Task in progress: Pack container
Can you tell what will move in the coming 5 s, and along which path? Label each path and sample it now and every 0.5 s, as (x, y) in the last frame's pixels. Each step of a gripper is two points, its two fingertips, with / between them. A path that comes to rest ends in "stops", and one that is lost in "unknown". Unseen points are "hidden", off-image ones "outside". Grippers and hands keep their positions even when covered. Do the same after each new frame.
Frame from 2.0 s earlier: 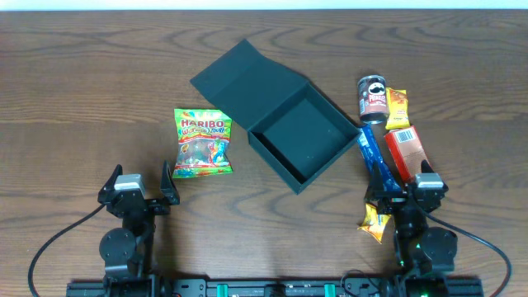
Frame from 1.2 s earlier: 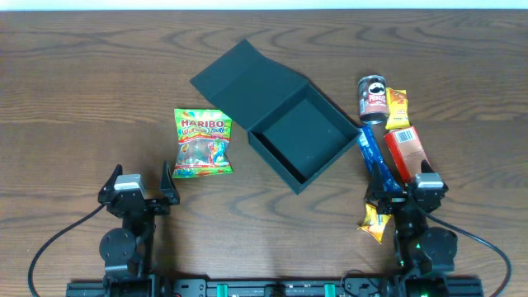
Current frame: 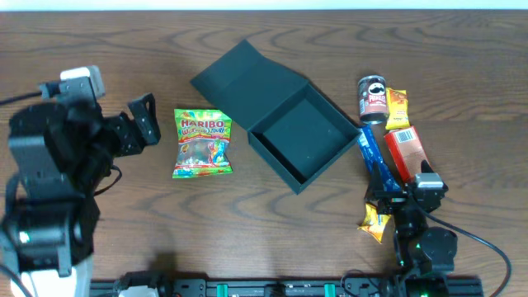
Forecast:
left gripper: (96, 97)/(151, 95) (143, 112)/(177, 111) (188, 113)/(218, 115) (193, 131)/(221, 133) (217, 145)/(249, 152) (222, 158)/(260, 165) (143, 163)/(191, 162) (121, 163)/(172, 160) (117, 163)/(169, 159) stops
right gripper: (375, 163)/(425, 161) (375, 163)/(425, 161) (375, 163)/(425, 161) (375, 163)/(425, 161) (375, 163)/(425, 161) (375, 163)/(425, 161) (379, 161)/(429, 160) (392, 156)/(444, 157) (409, 152)/(462, 153) (387, 123)/(434, 123) (411, 128)/(452, 125)

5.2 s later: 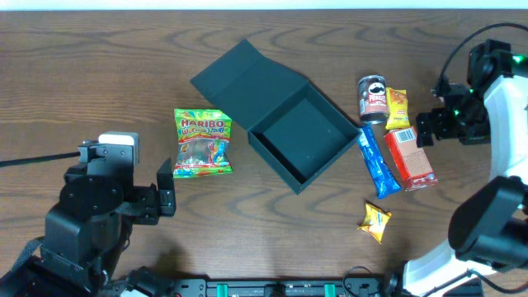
red snack carton: (410, 158) (410, 158) (410, 159) (411, 161) (412, 160) (394, 137) (367, 119) (304, 123) (293, 140) (289, 152) (287, 157)
right gripper: (421, 130)/(459, 125) (391, 156)/(424, 139) (389, 155)/(423, 141) (395, 155)/(421, 145) (396, 153)/(421, 144) (380, 135)/(406, 124) (356, 122)/(381, 108) (295, 127)/(318, 113) (283, 140)/(303, 128) (279, 151)/(297, 138) (282, 150)/(301, 137)

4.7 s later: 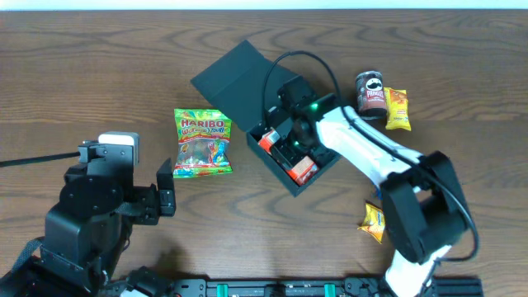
red snack carton: (288, 157) (286, 157) (285, 158) (284, 158) (280, 161) stops
right gripper: (278, 155)/(295, 143) (284, 147)/(305, 133) (290, 139)/(314, 124) (291, 146)/(312, 133) (301, 135)/(323, 124) (338, 110)/(366, 105) (361, 92)/(393, 93) (359, 91)/(391, 93) (352, 92)/(387, 94) (352, 93)/(380, 95) (359, 94)/(385, 95)

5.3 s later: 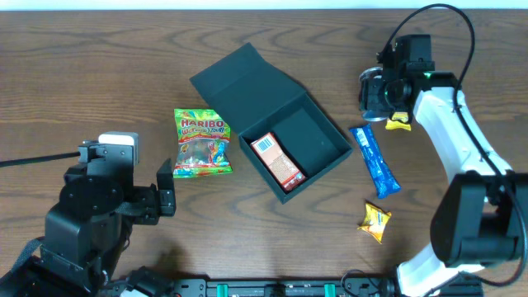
small Pringles can: (375, 94) (348, 114) (309, 144) (305, 152) (299, 146) (299, 147) (301, 149) (302, 149) (301, 148) (308, 147) (312, 145)
right gripper: (363, 95)/(389, 95) (335, 119)/(363, 111) (297, 152)/(322, 139) (294, 160)/(317, 147) (285, 151)/(310, 138) (281, 153)/(310, 137) (281, 154)/(314, 135) (286, 153)/(317, 134) (285, 158)/(316, 137) (278, 155)/(310, 135) (283, 151)/(310, 134)

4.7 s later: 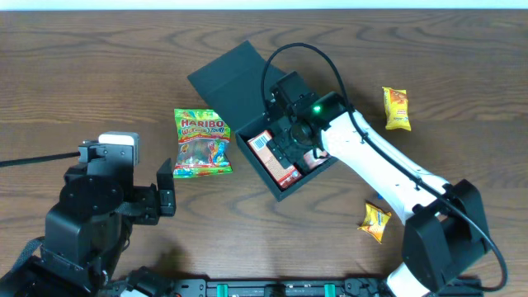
red snack carton: (275, 159) (275, 159) (275, 159) (275, 159) (265, 164) stops
small Pringles can: (310, 146) (313, 145) (315, 143) (305, 148) (290, 153) stops
right gripper: (275, 154)/(308, 134) (288, 149)/(311, 134) (301, 144)/(315, 135) (299, 146)/(312, 138) (290, 151)/(304, 144) (305, 144)/(321, 136) (333, 172)/(354, 166) (347, 168)/(378, 163) (353, 161)/(384, 153) (359, 155)/(382, 148) (360, 153)/(380, 147)

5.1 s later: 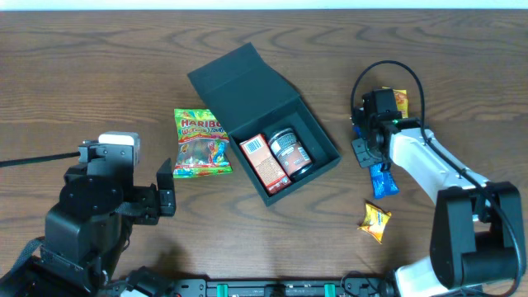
blue wrapped snack bar: (375, 162) (369, 157) (358, 142) (328, 134) (311, 135) (304, 135) (302, 137) (303, 136) (304, 136) (305, 136) (309, 140)
right gripper: (360, 153)/(380, 147) (353, 153)/(373, 146) (346, 143)/(365, 134) (318, 134)/(335, 124) (301, 133)/(316, 123) (292, 133)/(307, 124) (291, 133)/(305, 124) (290, 133)/(308, 123) (292, 123)/(310, 113) (275, 130)/(290, 121) (274, 136)/(288, 127)

